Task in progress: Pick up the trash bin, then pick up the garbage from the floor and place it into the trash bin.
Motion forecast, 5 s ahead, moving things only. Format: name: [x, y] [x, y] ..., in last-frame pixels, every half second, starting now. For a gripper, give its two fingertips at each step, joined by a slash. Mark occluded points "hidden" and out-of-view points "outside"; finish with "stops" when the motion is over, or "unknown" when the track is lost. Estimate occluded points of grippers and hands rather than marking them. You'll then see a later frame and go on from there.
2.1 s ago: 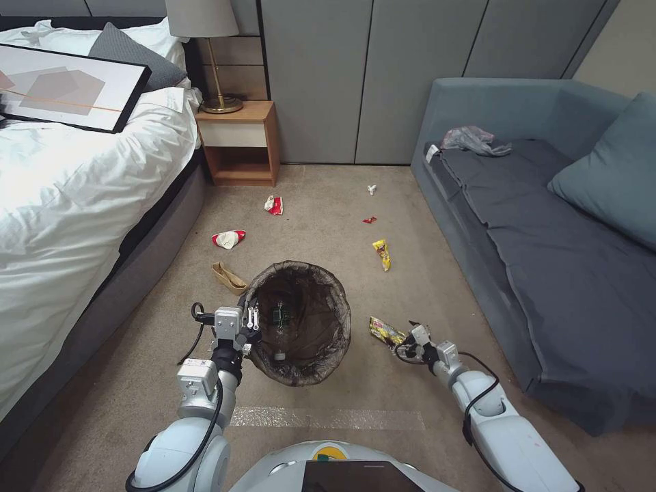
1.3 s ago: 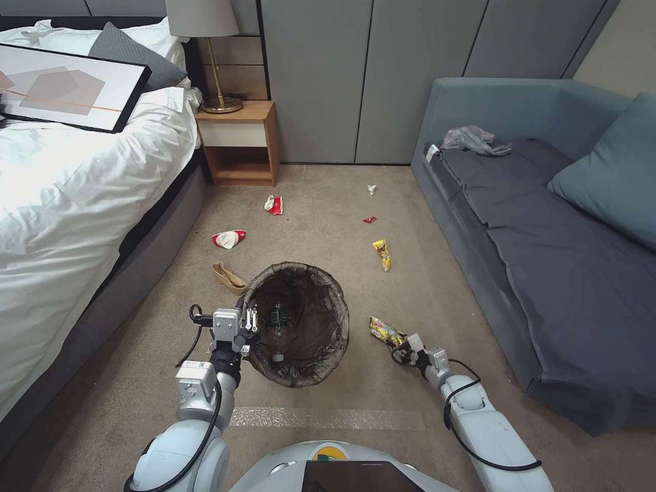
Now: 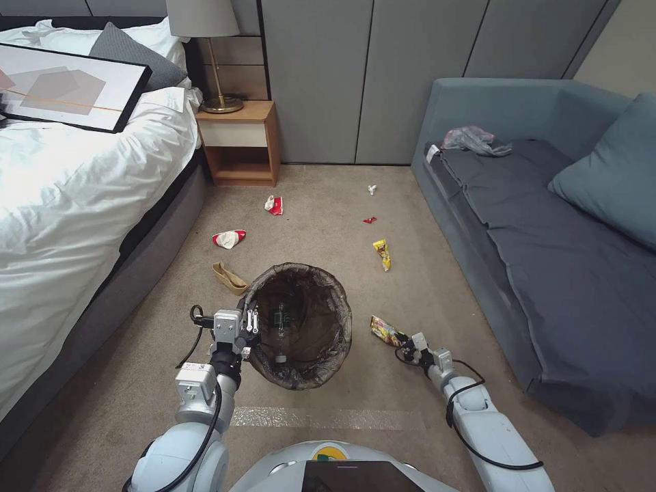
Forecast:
trash bin with black liner: [296, 326] [297, 325] [295, 326] [294, 327] [294, 326] [295, 327] [298, 329] [302, 335] stops
multicolored foil snack bag: [388, 333] [388, 333] [388, 332] [387, 329] [386, 326] [385, 322] [387, 314] [377, 234] [300, 259] [284, 299] [292, 314]
clear plastic bottle: [282, 330] [282, 329] [279, 331] [278, 332] [279, 331] [280, 332] [282, 334] [286, 341] stops
robot's left gripper: [254, 291]/[258, 292] [256, 291]/[259, 291] [257, 291]/[260, 291] [254, 291]/[258, 291] [252, 292]/[255, 293] [253, 292]/[256, 292] [254, 292]/[257, 292] [258, 295]/[261, 296] [266, 302]/[269, 302] stops
robot's right gripper: [398, 336]/[397, 337] [402, 329]/[389, 335] [408, 327]/[383, 339] [405, 332]/[385, 341] [397, 333]/[387, 337] [394, 336]/[393, 337] [394, 334]/[393, 334] [392, 304]/[392, 304] [351, 241]/[351, 241] [289, 314]/[289, 314] [301, 314]/[294, 322]

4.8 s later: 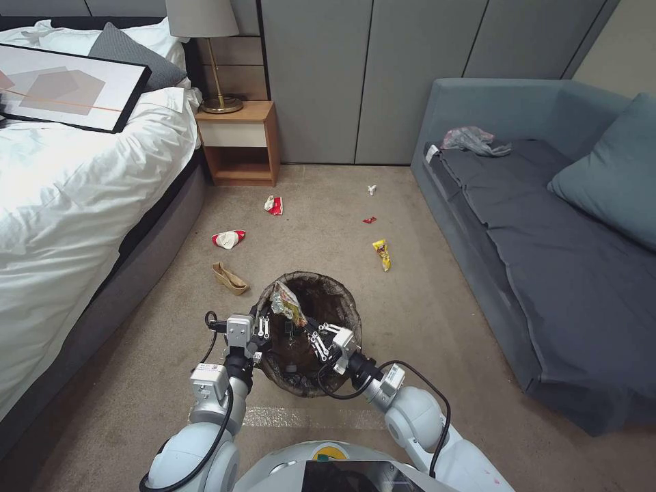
multicolored foil snack bag: [289, 304] [296, 329] [282, 331] stops
yellow snack wrapper: [382, 254] [382, 254] [382, 254] [382, 254] [383, 255] [384, 261] [386, 267] [389, 282] [395, 306] [398, 316] [398, 316]
robot's right gripper: [298, 317]/[296, 319] [310, 308]/[292, 327] [320, 304]/[290, 337] [390, 269]/[348, 286] [465, 307]/[416, 304] [462, 304]/[413, 303] [461, 301]/[412, 301] [460, 299]/[411, 300] [458, 298]/[409, 300] [456, 292]/[407, 296] [455, 274]/[406, 280]

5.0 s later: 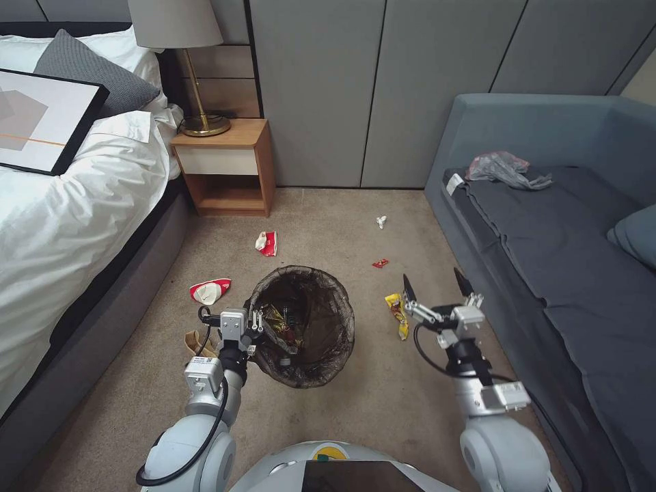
trash bin with black liner: [301, 326] [298, 330] [298, 333] [297, 335] [298, 336] [299, 336] [299, 336] [299, 338] [299, 337] [303, 340] [307, 343]
multicolored foil snack bag: [279, 329] [277, 332] [276, 335] [276, 337] [276, 338] [277, 338] [277, 338] [277, 340] [277, 339] [281, 342] [285, 345]
yellow snack wrapper: [398, 316] [398, 316] [398, 316] [398, 316] [398, 316] [398, 316] [397, 316] [400, 312] [402, 310] [360, 287] [318, 265]
clear plastic bottle: [288, 334] [285, 338] [284, 341] [284, 343] [284, 344] [285, 344] [285, 344] [285, 346] [285, 345] [289, 349] [293, 352]
robot's left gripper: [260, 293]/[263, 293] [258, 296]/[261, 297] [258, 299]/[262, 300] [258, 301]/[261, 302] [258, 302]/[261, 302] [259, 302]/[262, 302] [259, 302]/[262, 303] [259, 304]/[263, 304] [260, 304]/[263, 304] [263, 305]/[266, 305] [269, 310]/[272, 310]
robot's right gripper: [455, 274]/[406, 280] [431, 254]/[395, 254] [419, 259]/[388, 259] [409, 276]/[381, 278] [413, 284]/[386, 287] [416, 297]/[389, 300] [412, 309]/[392, 311] [407, 315]/[401, 315] [406, 313]/[406, 313] [390, 262]/[390, 262] [326, 236]/[326, 236]

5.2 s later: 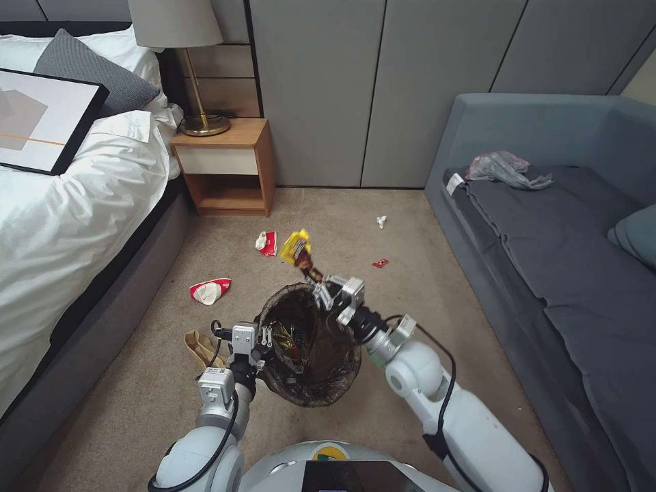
trash bin with black liner: [309, 344] [309, 343] [310, 341] [309, 340] [307, 337] [302, 331] stops
multicolored foil snack bag: [287, 346] [287, 345] [288, 344] [286, 342] [285, 339] [280, 334] stops
yellow snack wrapper: [301, 256] [293, 298] [298, 319] [302, 336] [301, 342] [297, 340] stops
robot's left gripper: [270, 310]/[273, 310] [270, 307]/[273, 308] [271, 307]/[274, 307] [271, 306]/[274, 306] [270, 303]/[273, 303] [264, 297]/[267, 298] stops
robot's right gripper: [301, 265]/[301, 266] [291, 312]/[291, 312] [296, 315]/[287, 324] [307, 310]/[282, 336] [336, 282]/[303, 312] [451, 279]/[404, 282] [475, 305]/[424, 304] [472, 300]/[422, 301] [473, 298]/[423, 300] [471, 298]/[422, 300] [471, 288]/[419, 295]

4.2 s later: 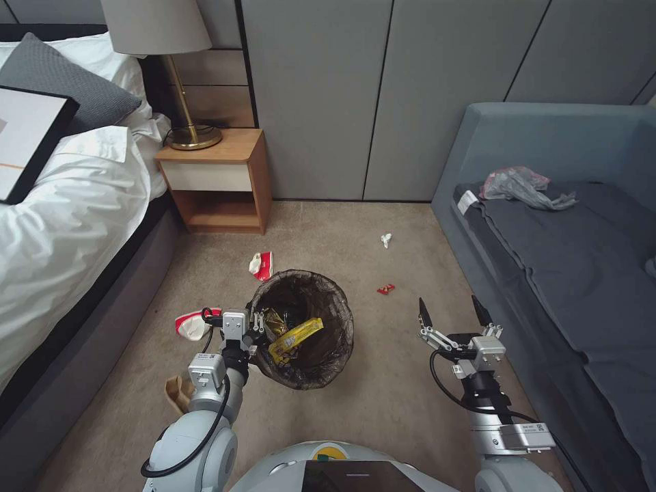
robot's right gripper: [472, 298]/[422, 300] [470, 295]/[420, 299] [470, 288]/[418, 295] [470, 288]/[418, 295] [470, 288]/[418, 295] [470, 288]/[418, 295] [470, 288]/[418, 295] [470, 288]/[418, 295] [470, 288]/[418, 295] [464, 279]/[415, 284] [435, 263]/[395, 268]

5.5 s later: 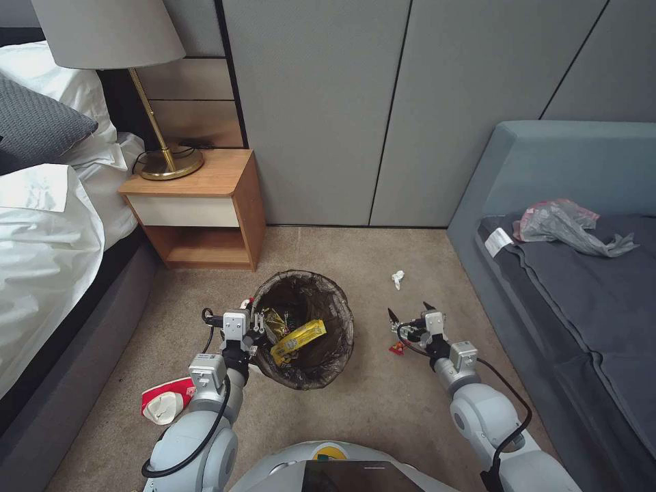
robot's right gripper: [424, 304]/[390, 310] [420, 319]/[387, 325] [415, 344]/[383, 349] [418, 349]/[387, 350] [418, 362]/[388, 352] [420, 364]/[391, 352] [417, 359]/[388, 347] [417, 358]/[389, 347] [415, 354]/[387, 344] stops

